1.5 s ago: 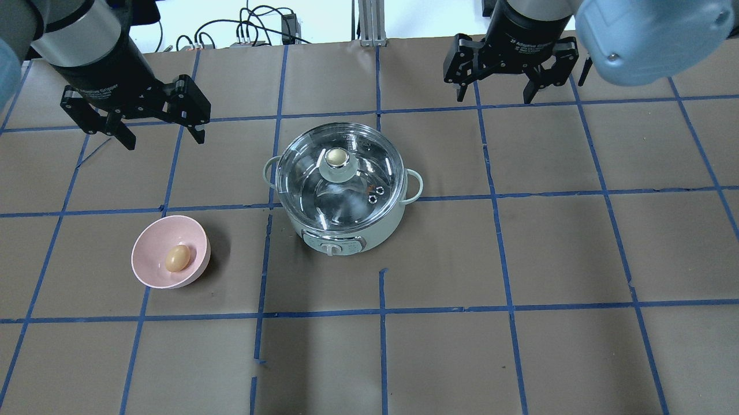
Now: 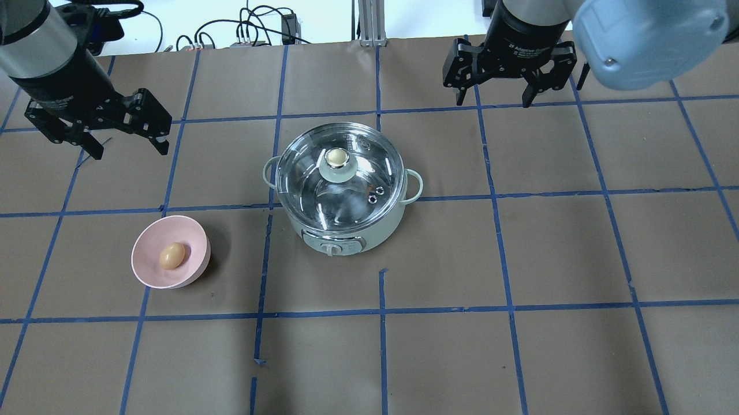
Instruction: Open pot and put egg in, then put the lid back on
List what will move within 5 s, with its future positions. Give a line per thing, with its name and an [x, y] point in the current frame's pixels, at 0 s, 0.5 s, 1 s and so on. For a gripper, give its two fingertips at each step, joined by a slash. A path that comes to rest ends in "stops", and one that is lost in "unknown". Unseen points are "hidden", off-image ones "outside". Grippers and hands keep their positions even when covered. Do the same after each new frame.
robot's left gripper: [103, 154]/[164, 149] [92, 174]/[149, 170] [81, 198]/[135, 192] [101, 218]/[151, 213] [120, 232]/[167, 228] [128, 238]/[173, 236] [141, 243]/[184, 242] [148, 252]/[191, 252] [150, 253]/[191, 253] stops
robot's right gripper: [460, 102]/[520, 105] [431, 116]/[489, 118] [386, 97]/[441, 100] [348, 90]/[401, 94] [340, 97]/[389, 105] [319, 122]/[364, 131] [314, 150]/[359, 157] [309, 158]/[354, 165] [318, 160]/[357, 164] [328, 163]/[363, 164] [326, 163]/[359, 165]

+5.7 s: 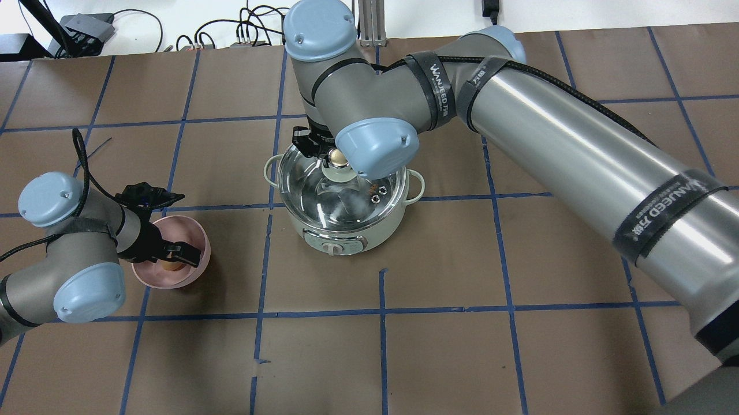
glass pot lid: [343, 176] [364, 153] [465, 134] [500, 138] [507, 140] [506, 142] [506, 145] [506, 148] stops
brown egg: [173, 259] [173, 259] [173, 259] [176, 260] [179, 259] [175, 247] [172, 229] [203, 194] [254, 163] [299, 164] [302, 171]
robot's left gripper: [159, 258]/[197, 262] [162, 257]/[199, 261] [162, 257]/[200, 261] [164, 255]/[197, 258] [173, 255]/[191, 257] [172, 253]/[191, 255] [165, 228]/[185, 230] [182, 185]/[204, 185] [244, 159]/[267, 156] [288, 163]/[311, 160] [287, 175]/[309, 173]
robot's right gripper: [327, 163]/[353, 164] [341, 133]/[369, 134] [452, 118]/[480, 114] [493, 122]/[521, 117] [494, 125]/[522, 120] [494, 128]/[522, 124] [493, 130]/[521, 126] [494, 133]/[522, 128] stops

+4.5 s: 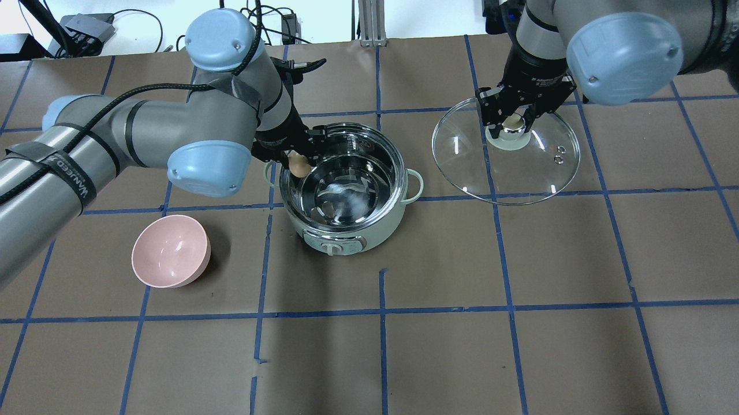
glass pot lid: [506, 151] [505, 153] [505, 154] [505, 157] [504, 158] [503, 159] [502, 161] [499, 162] [490, 160] [485, 157] [474, 146]
brown egg: [299, 164] [302, 171] [306, 178] [306, 190] stops
robot's left gripper: [288, 163]/[311, 161] [287, 175]/[309, 173] [295, 178]/[318, 176] [292, 181]/[324, 180] [276, 153]/[323, 151] [209, 152]/[262, 150] [146, 143]/[206, 138] [137, 139]/[199, 134] [138, 142]/[201, 137] [127, 134]/[189, 136] [117, 121]/[179, 126]
robot's right gripper: [493, 136]/[521, 131] [493, 138]/[520, 133] [492, 140]/[520, 135] [492, 142]/[519, 137] [492, 144]/[519, 139] [491, 144]/[518, 139] [489, 146]/[517, 140] [486, 148]/[513, 143] [477, 145]/[505, 141] [473, 142]/[501, 139] [463, 130]/[490, 128]

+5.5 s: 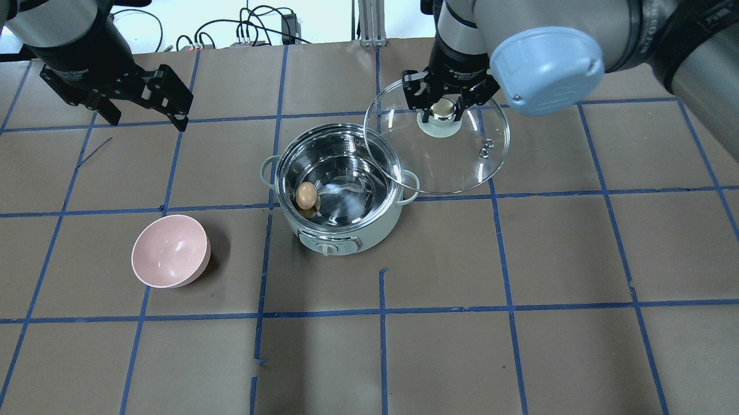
glass pot lid: [436, 135] [354, 159] [338, 171] [336, 176] [336, 180] stops
robot's right gripper: [424, 119]/[453, 118] [338, 141]/[366, 141] [321, 154]/[348, 153] [318, 157]/[344, 157] [317, 164]/[343, 163] [319, 168]/[345, 167] [315, 169]/[349, 167] [313, 169]/[354, 167] [317, 186]/[358, 183] [315, 183]/[356, 181] [311, 176]/[353, 175]

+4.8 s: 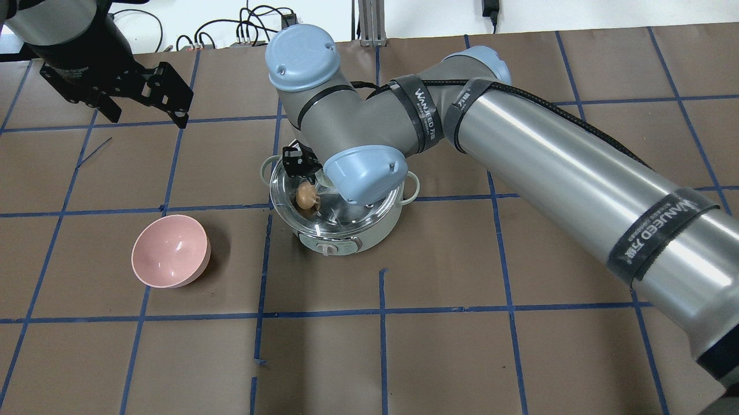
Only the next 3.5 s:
robot's left gripper: [121, 117]/[183, 122] [121, 117]/[183, 122] [121, 117]/[183, 122] [121, 118]/[183, 122] [122, 117]/[185, 122] [123, 118]/[186, 121] [117, 120]/[181, 115] [114, 132]/[179, 122]
robot's right gripper: [314, 181]/[355, 179] [311, 168]/[352, 167] [317, 127]/[361, 134] [387, 85]/[434, 98] [454, 95]/[508, 100] [465, 101]/[523, 97] stops

